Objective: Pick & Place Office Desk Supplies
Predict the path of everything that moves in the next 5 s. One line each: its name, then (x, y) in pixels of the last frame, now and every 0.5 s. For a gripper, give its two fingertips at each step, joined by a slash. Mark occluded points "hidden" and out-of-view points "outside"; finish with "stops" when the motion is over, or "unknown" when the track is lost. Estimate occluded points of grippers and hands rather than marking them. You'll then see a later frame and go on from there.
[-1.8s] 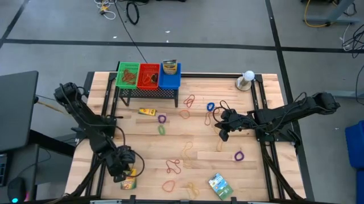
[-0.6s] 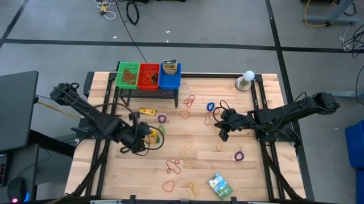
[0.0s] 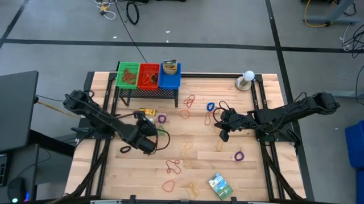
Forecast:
yellow paper clip box: (149, 125) hidden hidden hidden (148, 126) (148, 126) (148, 126) (148, 126) (148, 126) (150, 121) (157, 99)
robot's left gripper: (148, 122)/(148, 122) (149, 126)/(150, 129) (147, 125)/(148, 131) (144, 124)/(146, 131) (141, 123)/(142, 127) (148, 126)/(148, 126) (147, 120)/(147, 123) (144, 115)/(146, 122) (148, 120)/(148, 129) (148, 120)/(149, 128) (150, 119)/(150, 122)

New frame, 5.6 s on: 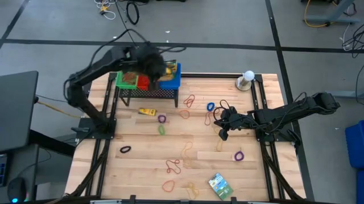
robot's left gripper: (162, 72)/(162, 75) (168, 71)/(168, 74) (169, 69)/(169, 73) (169, 64)/(169, 72) (169, 60)/(170, 68) (166, 72)/(166, 74) (173, 107)/(173, 107) (170, 128)/(170, 128) (166, 151)/(166, 151) (173, 159)/(174, 164) (176, 159)/(178, 163)
robot's right gripper: (214, 123)/(214, 123) (214, 123)/(214, 123) (214, 123)/(214, 123) (214, 123)/(214, 123) (214, 123)/(214, 123) (214, 123)/(214, 123) (214, 123)/(214, 123) (212, 128)/(212, 128) (201, 145)/(202, 144) stops

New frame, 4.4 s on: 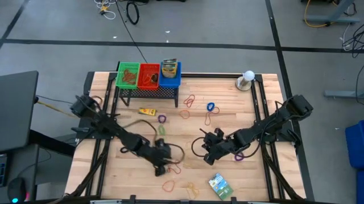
red rubber band: (173, 167) (173, 167) (173, 166) (171, 162) (164, 140) (158, 108) (138, 81) (128, 77) stops
robot's left gripper: (172, 159)/(172, 163) (177, 159)/(178, 164) (176, 160)/(176, 160) (175, 153)/(175, 153) (168, 138)/(168, 138) (160, 104)/(160, 104) (134, 61)/(134, 61) (127, 61)/(127, 61) (124, 66)/(128, 67) (121, 68)/(128, 70) (121, 62)/(129, 66)
robot's right gripper: (202, 147)/(202, 146) (200, 145)/(201, 144) (199, 143)/(200, 142) (199, 142)/(199, 141) (197, 134)/(197, 134) (196, 123)/(196, 123) (194, 118)/(195, 118) (193, 116)/(194, 115) stops

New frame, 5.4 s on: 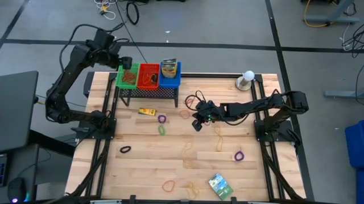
blue hair tie: hidden hidden hidden (210, 107) (210, 107) (208, 106) (202, 104) (195, 102) (191, 102) (186, 103) (173, 93)
robot's left gripper: (123, 64)/(131, 65) (118, 70)/(127, 74) (141, 92)/(141, 92) (157, 111)/(157, 111) (160, 117)/(160, 117) (164, 118)/(164, 119) (168, 117)/(168, 118) (173, 105)/(175, 108) (180, 102)/(183, 107) (184, 100)/(187, 104) (180, 97)/(181, 97)
robot's right gripper: (192, 116)/(193, 115) (193, 116)/(193, 116) (198, 120)/(198, 120) (213, 124)/(213, 124) (214, 105)/(216, 105) (212, 104)/(215, 103) (212, 105)/(212, 105) (198, 98)/(199, 98) (193, 98)/(193, 97) (188, 101)/(189, 101) (187, 102)/(189, 100)

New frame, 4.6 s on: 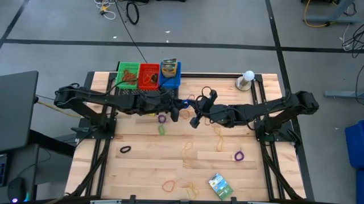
blue hair tie: (185, 104) (170, 91) (155, 78) hidden hidden hidden hidden (146, 83) stops
yellow rubber band: (187, 155) (187, 155) (187, 155) (187, 155) (187, 155) (187, 155) (187, 155) (187, 155) (187, 155) (187, 155) (184, 146)
robot's left gripper: (185, 101)/(187, 104) (177, 95)/(178, 95) (151, 76)/(152, 76) (149, 76)/(154, 78) (151, 73)/(154, 76) (163, 101)/(164, 101) (168, 120)/(168, 120) (162, 130)/(162, 130) (162, 130)/(163, 130) (163, 130)/(163, 131) (165, 128)/(166, 131)
robot's right gripper: (188, 101)/(189, 101) (187, 103)/(189, 99) (187, 101)/(189, 99) (187, 100)/(187, 100) (188, 101)/(188, 100) (195, 111)/(195, 111) (205, 126)/(205, 126) (197, 141)/(198, 137) (188, 144)/(187, 141) (188, 143)/(188, 143) (185, 136)/(185, 136)

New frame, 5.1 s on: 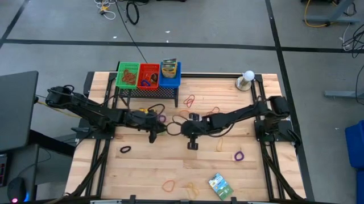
yellow rubber band: (184, 143) (173, 125) (163, 107) (152, 90) (145, 85) (137, 81) (130, 79) stops
robot's left gripper: (167, 127)/(167, 130) (174, 123)/(175, 128) (174, 123)/(174, 123) (152, 85)/(152, 85) (126, 62)/(126, 62) (125, 70)/(128, 71) (119, 66)/(127, 69) (120, 63)/(128, 64) (115, 75)/(122, 80) (124, 73)/(127, 74) (125, 71)/(129, 73)
robot's right gripper: (184, 133)/(184, 133) (177, 125)/(177, 125) (177, 121)/(177, 120) (178, 118)/(178, 117) (178, 117)/(178, 117) (178, 116)/(178, 116) (178, 114)/(178, 114) (178, 114)/(178, 114) (178, 115)/(178, 115) stops

